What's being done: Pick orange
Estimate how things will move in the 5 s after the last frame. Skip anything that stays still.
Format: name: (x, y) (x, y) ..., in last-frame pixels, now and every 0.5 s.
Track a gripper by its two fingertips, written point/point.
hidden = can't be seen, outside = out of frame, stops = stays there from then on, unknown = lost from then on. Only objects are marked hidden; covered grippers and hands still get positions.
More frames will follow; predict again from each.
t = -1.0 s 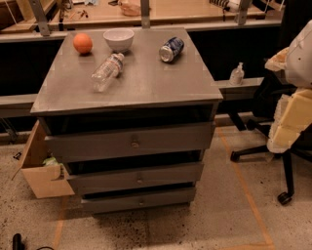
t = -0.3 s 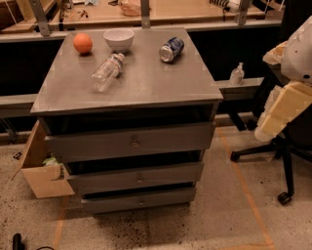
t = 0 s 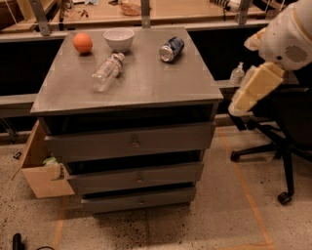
robot gripper with yellow fingers: (235, 113)/(232, 105) (190, 85)/(191, 78) (148, 71)/(148, 65) (144, 70)/(143, 65) (128, 64)/(128, 58) (108, 58)/(108, 52) (93, 57)/(93, 51) (78, 55)/(79, 49) (67, 52)/(68, 46) (60, 53)/(61, 48) (58, 52)/(59, 48)

